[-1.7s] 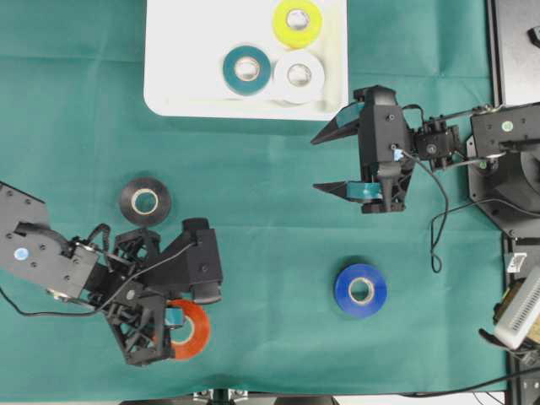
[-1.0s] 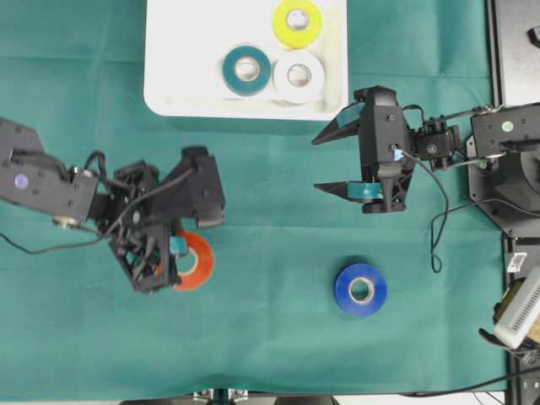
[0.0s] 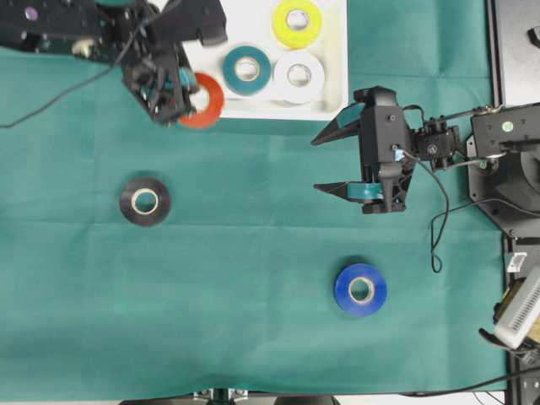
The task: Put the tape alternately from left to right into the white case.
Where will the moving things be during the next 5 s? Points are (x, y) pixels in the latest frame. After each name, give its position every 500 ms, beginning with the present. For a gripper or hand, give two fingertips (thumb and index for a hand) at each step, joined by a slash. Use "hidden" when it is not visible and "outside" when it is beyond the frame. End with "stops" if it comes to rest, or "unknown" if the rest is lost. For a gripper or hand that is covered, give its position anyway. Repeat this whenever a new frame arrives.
red tape roll: (197, 100) (197, 60) (197, 20) (196, 23) stops
robot's left gripper: (197, 79)/(198, 83) (192, 23)/(194, 26) outside/(194, 3) outside/(199, 11) outside/(205, 26) (185, 47)/(197, 96) (196, 114)/(197, 166) (193, 151)/(188, 203) (192, 152)/(187, 203) (190, 152)/(185, 204) (195, 152)/(191, 204)
robot's right gripper: (318, 189)/(318, 139) (318, 191)/(317, 143) (320, 207)/(318, 158) (321, 210)/(318, 162) (321, 210)/(318, 162) (321, 211)/(318, 162) (321, 211)/(318, 162) (321, 211)/(318, 162) (327, 214)/(324, 165) (357, 268)/(343, 218) (371, 300)/(356, 253)

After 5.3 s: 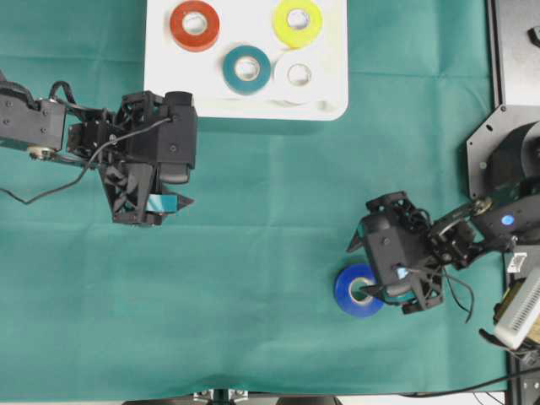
blue tape roll: (361, 290) (361, 290) (356, 291) (351, 295) (338, 291) (311, 246) (282, 178) (267, 111) (257, 50) (250, 18) (248, 17)
robot's right gripper: (363, 292)/(352, 247) (359, 292)/(348, 248) (352, 280)/(349, 264) (345, 288)/(341, 272) (340, 287)/(336, 270) (309, 235)/(308, 218) (279, 164)/(280, 148) (267, 97)/(270, 81) (258, 32)/(263, 16) (252, 1)/outside (251, 0)/outside

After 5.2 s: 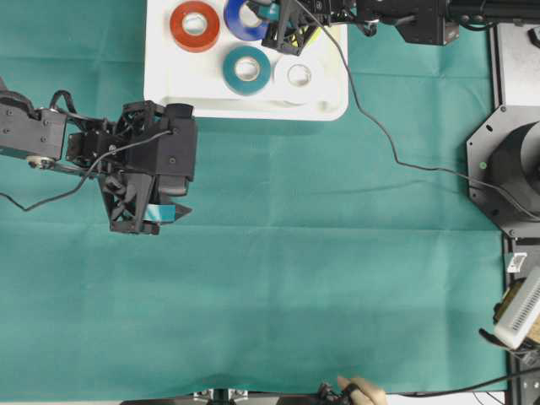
human hand: (352, 392)/(339, 380) (358, 400)/(345, 389) outside outside outside outside outside outside outside outside outside
robot's left gripper: (195, 161)/(190, 213) (195, 161)/(190, 213) (195, 161)/(189, 213) (194, 161)/(189, 213) (194, 161)/(189, 213) (182, 170)/(176, 222) (152, 172)/(148, 221) (156, 169)/(154, 216) (149, 152)/(150, 198) (149, 152)/(150, 197) (149, 173)/(150, 183)
robot's right gripper: (249, 5)/outside (253, 18)/outside (268, 72)/(276, 29) (283, 152)/(280, 107) (294, 194)/(285, 150) stops

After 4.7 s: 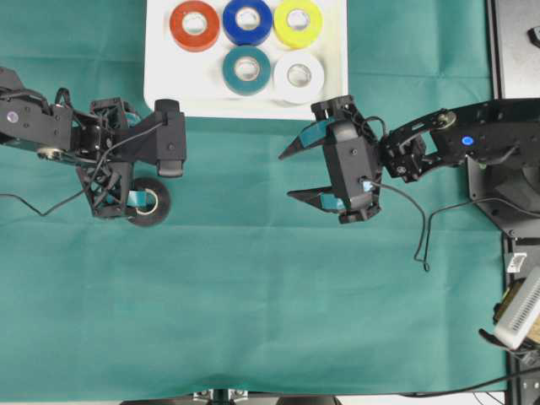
black tape roll: (145, 202) (145, 199) (149, 202) (158, 204) (179, 180) (188, 128) (195, 83) (194, 80) (196, 77) stops
robot's left gripper: (149, 153)/(150, 197) (150, 177)/(150, 180) (159, 181)/(159, 184) (161, 188)/(161, 191) (187, 159)/(187, 162) (194, 107)/(195, 110) (197, 61)/(198, 64) (196, 58)/(197, 61) (193, 42)/(201, 76) (191, 47)/(199, 82) (189, 92)/(191, 129)

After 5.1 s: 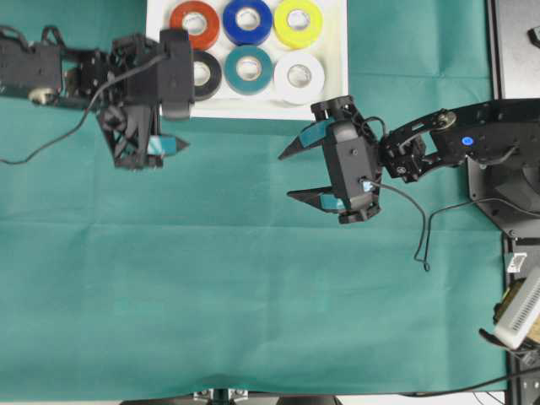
robot's left gripper: (189, 104)/(190, 141) (187, 125)/(185, 163) (173, 129)/(170, 167) (155, 126)/(152, 166) (123, 124)/(120, 164) (102, 121)/(98, 162) (91, 119)/(88, 160) (72, 117)/(69, 159) (60, 117)/(57, 159) (44, 116)/(41, 158) (29, 116)/(26, 158)
robot's right gripper: (293, 197)/(284, 153) (293, 196)/(284, 153) (305, 193)/(297, 148) (319, 188)/(312, 142) (342, 184)/(335, 137) (374, 181)/(369, 133) (398, 180)/(394, 132) (402, 180)/(398, 132) (406, 180)/(401, 133) (409, 181)/(405, 133) (410, 182)/(405, 135)

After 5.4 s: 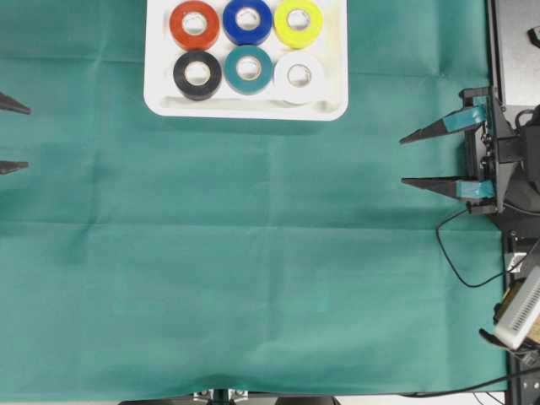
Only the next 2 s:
robot's left gripper: (26, 116)/(24, 158) (22, 118)/(19, 159) (18, 114)/(16, 156) stops

